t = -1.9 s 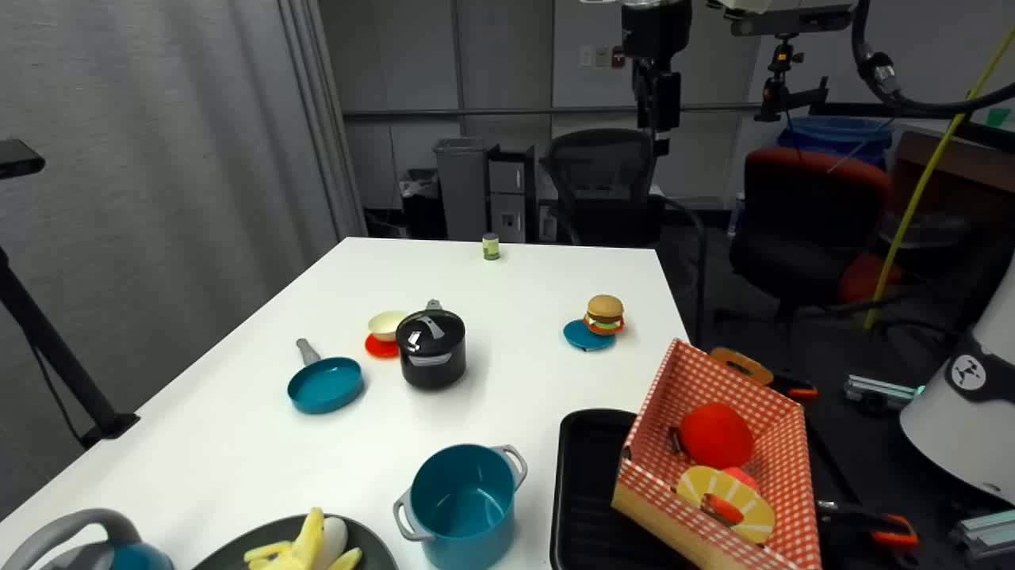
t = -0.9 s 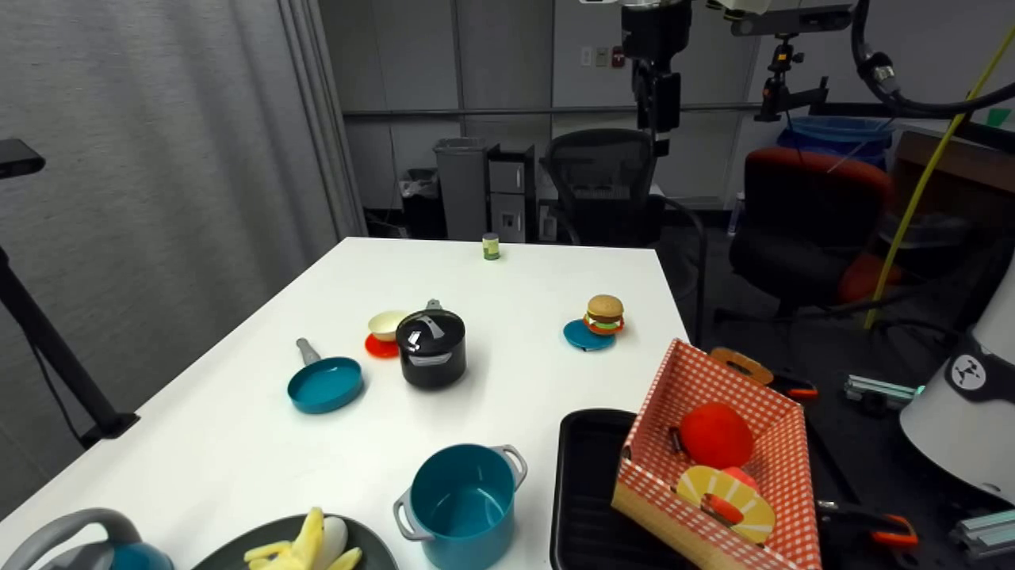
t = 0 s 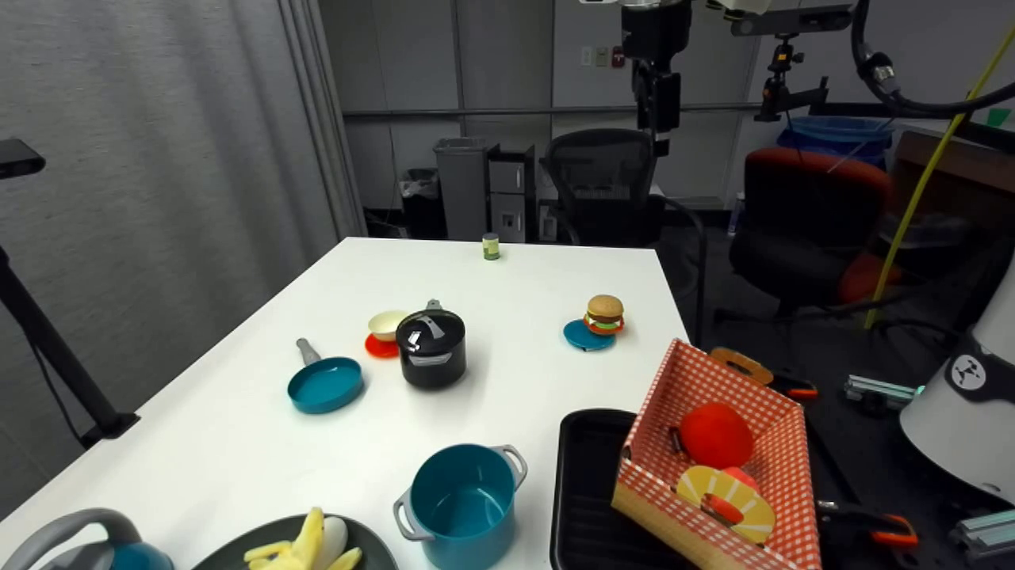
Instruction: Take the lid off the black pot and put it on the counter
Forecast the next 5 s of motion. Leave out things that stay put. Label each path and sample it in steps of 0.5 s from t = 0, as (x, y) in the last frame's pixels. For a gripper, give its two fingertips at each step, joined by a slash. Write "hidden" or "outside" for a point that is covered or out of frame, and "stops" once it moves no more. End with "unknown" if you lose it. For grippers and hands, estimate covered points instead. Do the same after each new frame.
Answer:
gripper: (645, 126)/(658, 153) (645, 126)/(658, 153) (644, 128)/(658, 155) (629, 152)/(646, 181) (588, 183)/(605, 215) (568, 198)/(578, 228) (567, 216)/(577, 244) (557, 220)/(570, 247) (558, 220)/(571, 247) (549, 226)/(563, 253) (534, 241)/(550, 265)

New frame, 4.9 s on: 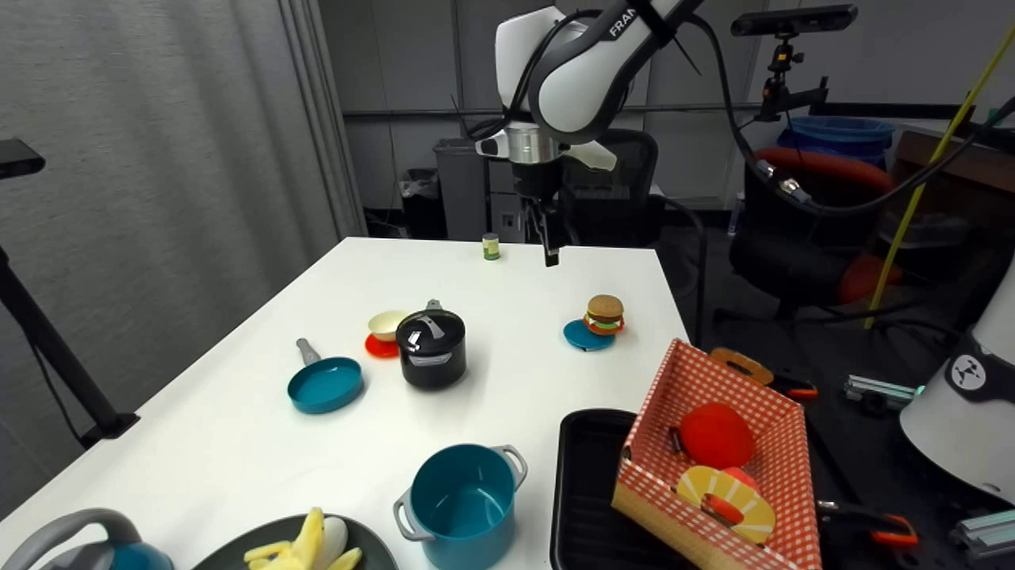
gripper: (536, 238)/(552, 263) (522, 250)/(534, 272) (507, 255)/(518, 276) (504, 259)/(521, 279) (505, 257)/(524, 278) (502, 258)/(533, 277) (502, 263)/(543, 277) (501, 268)/(548, 276) (496, 267)/(546, 270) (500, 268)/(551, 265) (508, 270)/(559, 264)

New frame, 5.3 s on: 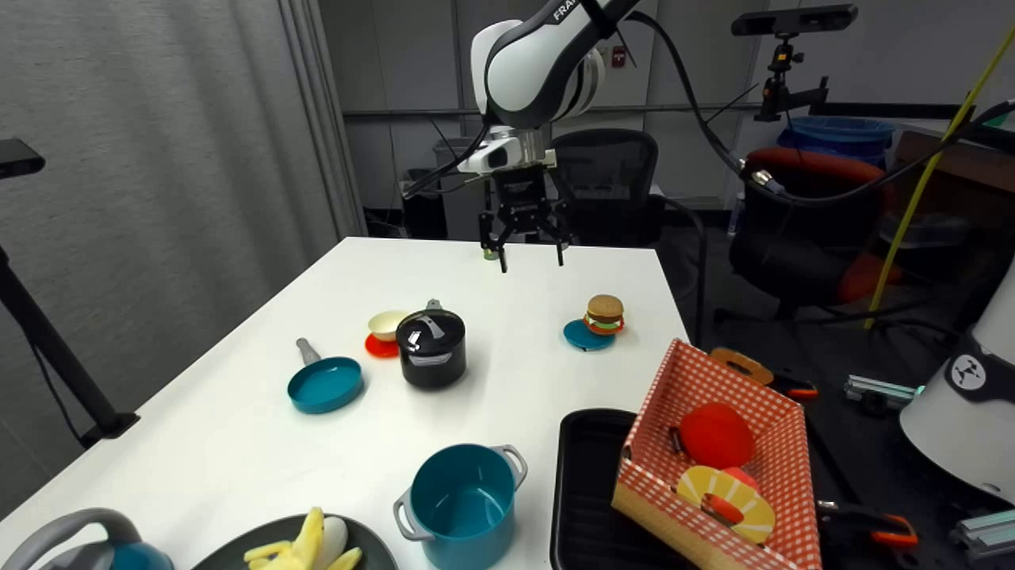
gripper: (508, 270)/(560, 264) (514, 270)/(561, 255) (524, 274)/(563, 253) (524, 275)/(563, 254) (506, 276)/(543, 251) (445, 276)/(482, 245) (429, 279)/(470, 255) (411, 289)/(453, 269) (406, 311)/(448, 290) (411, 319)/(452, 298) (420, 323)/(461, 303)

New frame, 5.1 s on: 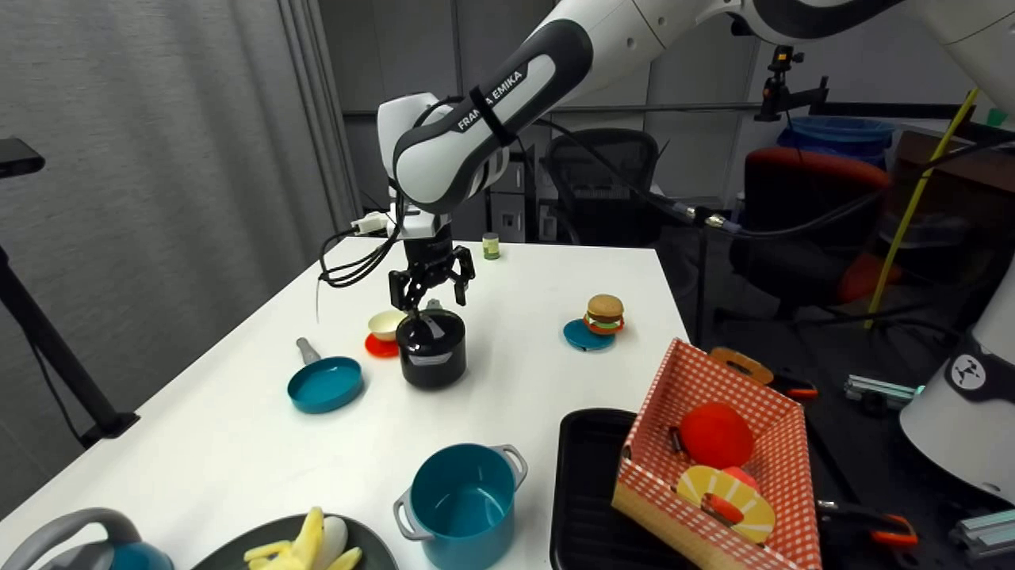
glass pot lid with grey handle: (430, 331) (430, 334) (431, 333) (439, 316) (455, 310) (472, 307) (491, 319) (514, 337) (527, 364) (527, 378) (527, 378)
gripper: (420, 324)/(461, 304) (423, 330)/(453, 314) (425, 329)/(454, 314) (432, 310)/(462, 297) (449, 295)/(480, 284) (467, 299)/(498, 288) (479, 299)/(508, 287) (507, 330)/(538, 318) (519, 337)/(555, 324) (515, 335)/(557, 319) (509, 317)/(550, 298)

